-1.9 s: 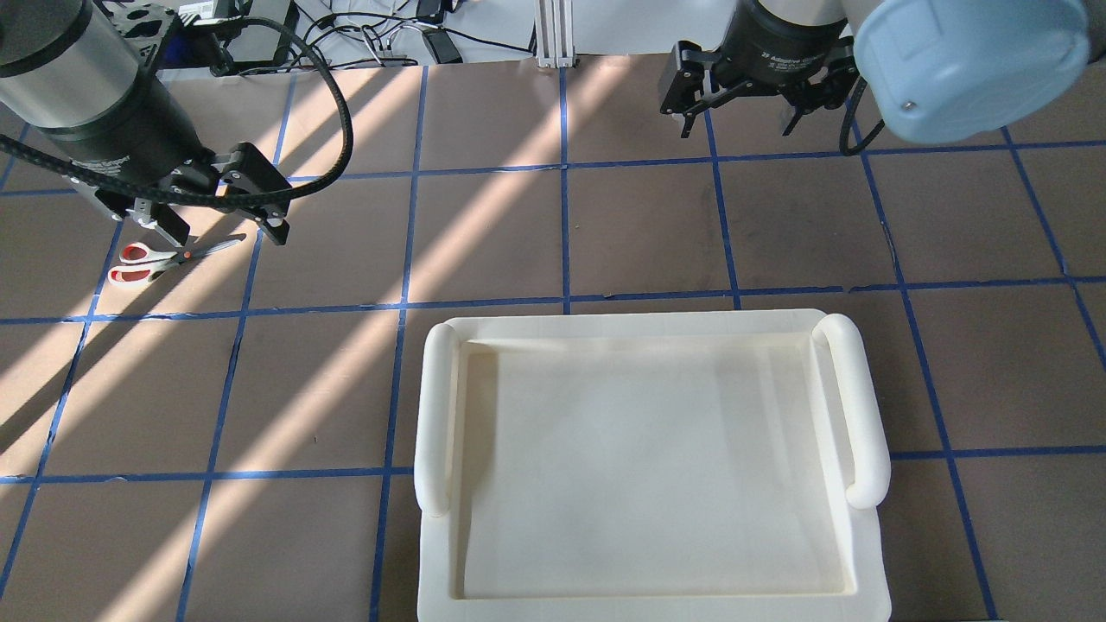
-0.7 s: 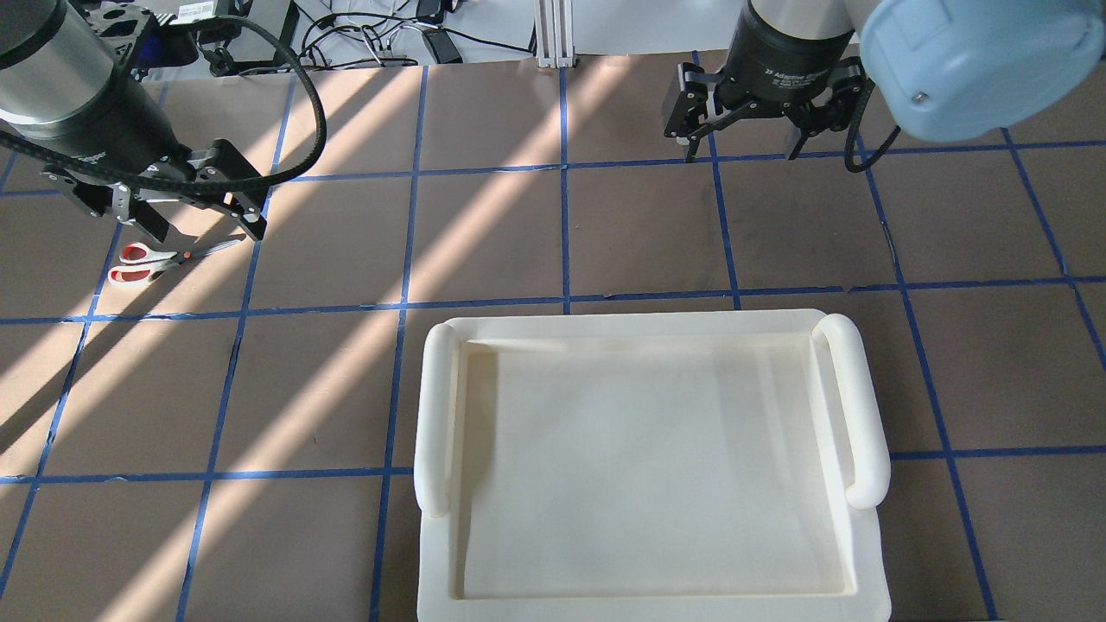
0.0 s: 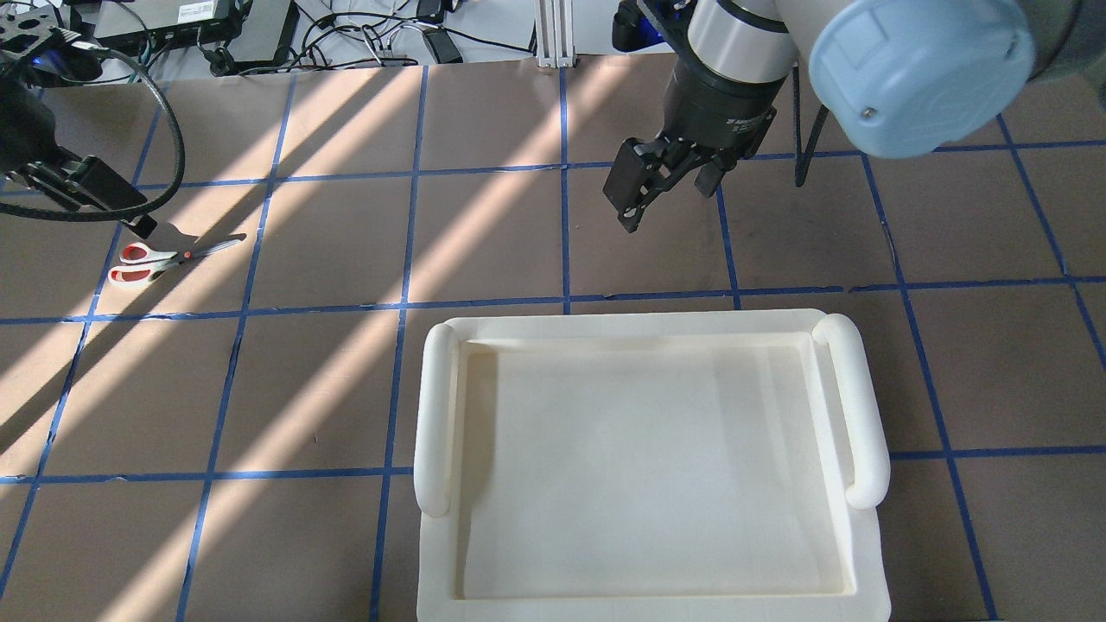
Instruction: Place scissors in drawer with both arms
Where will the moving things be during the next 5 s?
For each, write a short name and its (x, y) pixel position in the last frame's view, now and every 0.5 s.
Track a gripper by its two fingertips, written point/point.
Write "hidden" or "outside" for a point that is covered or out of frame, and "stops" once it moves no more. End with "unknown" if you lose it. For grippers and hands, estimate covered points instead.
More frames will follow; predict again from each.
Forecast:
orange-handled scissors: (168, 257) (168, 257) (168, 257) (168, 257) (168, 257) (168, 257) (168, 257) (168, 257) (168, 257) (164, 247) (166, 221)
robot's left gripper: (89, 210)/(154, 233) (100, 211)/(137, 251) (113, 209)/(128, 257) (135, 217)/(139, 267) (152, 234)/(152, 282) (161, 239)/(162, 285) (176, 237)/(176, 283) (178, 238)/(177, 281) (181, 251)/(180, 270) (180, 239)/(178, 256) (185, 212)/(183, 229)
robot's right gripper: (629, 223)/(700, 193) (613, 261)/(655, 213) (627, 294)/(639, 242) (618, 328)/(608, 279) (624, 339)/(604, 294) (615, 342)/(600, 298) (614, 348)/(600, 305) (615, 356)/(602, 313) (614, 358)/(603, 316) (614, 357)/(605, 321) (611, 348)/(603, 317)

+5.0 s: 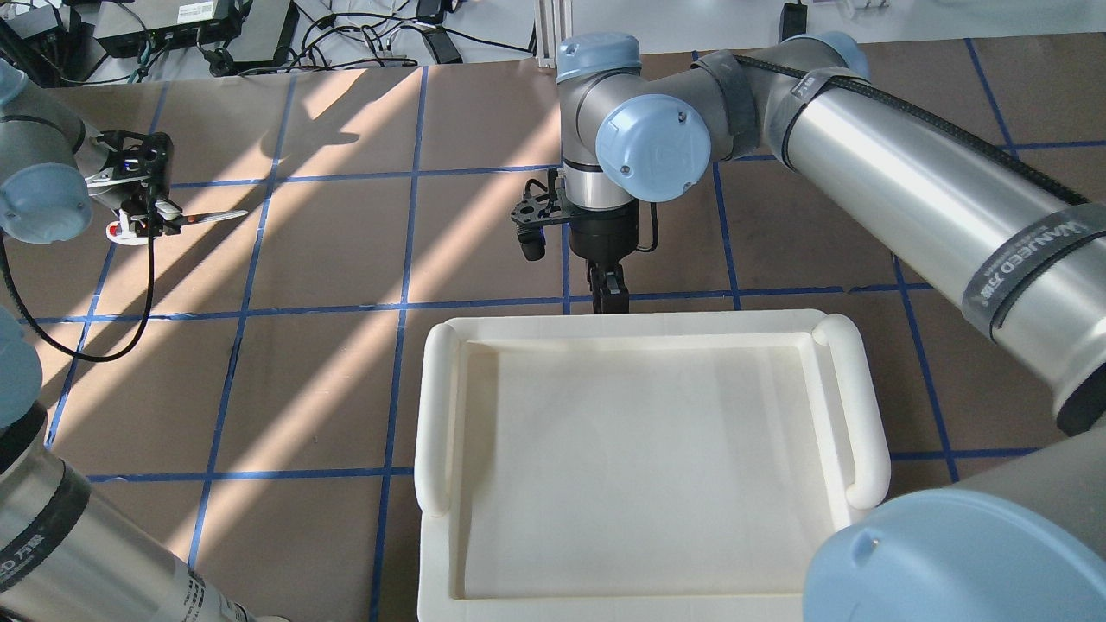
orange-handled scissors: (166, 223) (175, 194) (180, 190) (183, 188) (183, 188) (183, 188) (188, 186) (211, 172) (236, 163) (270, 160) (325, 166)
wooden drawer with white handle: hidden (612, 369) (613, 348) (610, 329) (609, 310) (606, 298) (604, 291) (608, 288) stops
cabinet with white tray top: (652, 466) (645, 463) (649, 454) (645, 448) (643, 440) (642, 434) (641, 433) (642, 439) (649, 458) (652, 466) (652, 466)
robot's left gripper: (183, 214)/(182, 232) (196, 184)/(194, 203) (201, 181)/(199, 199) (204, 180)/(202, 198) (204, 181)/(202, 199) (204, 181)/(202, 199) (206, 180)/(203, 199) (228, 161)/(225, 180) (252, 153)/(248, 173) (287, 149)/(284, 170) (323, 151)/(322, 172)
robot's right gripper: (611, 349)/(603, 318) (600, 314)/(593, 283) (601, 290)/(595, 259) (597, 274)/(591, 243) (596, 256)/(591, 226) (592, 245)/(587, 216) (591, 240)/(586, 211) (597, 236)/(593, 207) (598, 233)/(595, 198) (592, 205)/(592, 155) (608, 176)/(635, 123)

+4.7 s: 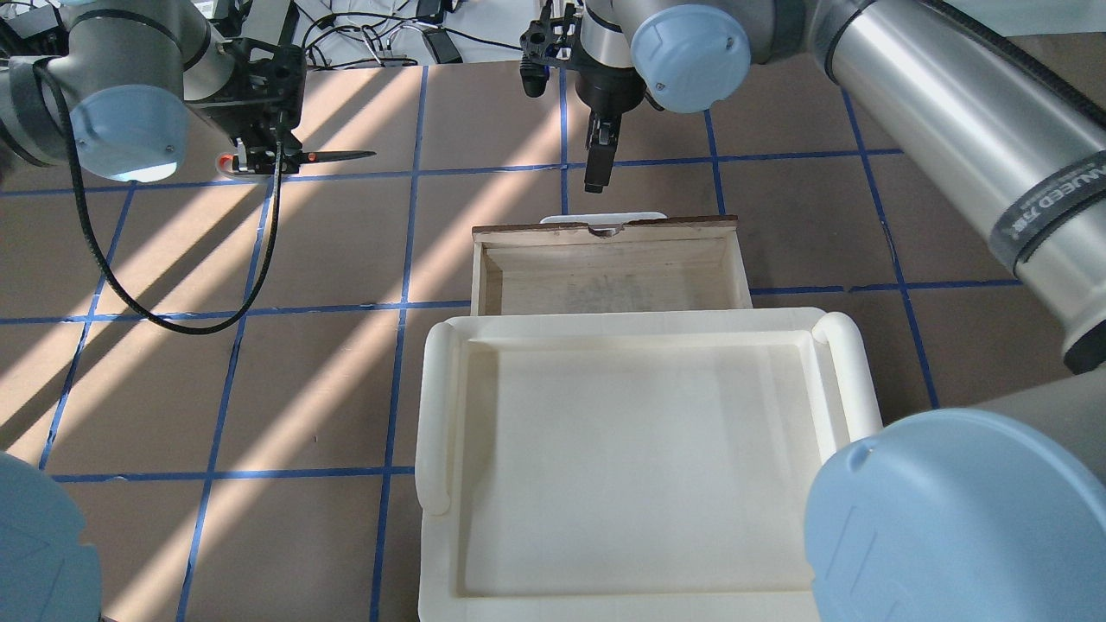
orange-handled scissors: (285, 159) (351, 171) (420, 185) (528, 233) (555, 282) (559, 294) (565, 305) stops
robot's left gripper: (299, 150)/(297, 171) (349, 154)/(348, 176) (435, 177)/(437, 198) (535, 225)/(539, 248) (566, 275)/(570, 298) (569, 288)/(572, 310) (569, 287)/(572, 311) (560, 255)/(571, 306) (513, 212)/(558, 259) (376, 166)/(449, 192) (254, 164)/(338, 178)
robot's right gripper: (593, 190)/(601, 137) (625, 179)/(668, 129) (666, 199)/(740, 163) (734, 200)/(826, 178) (755, 198)/(855, 187) (754, 198)/(858, 194) (748, 205)/(851, 202) stops

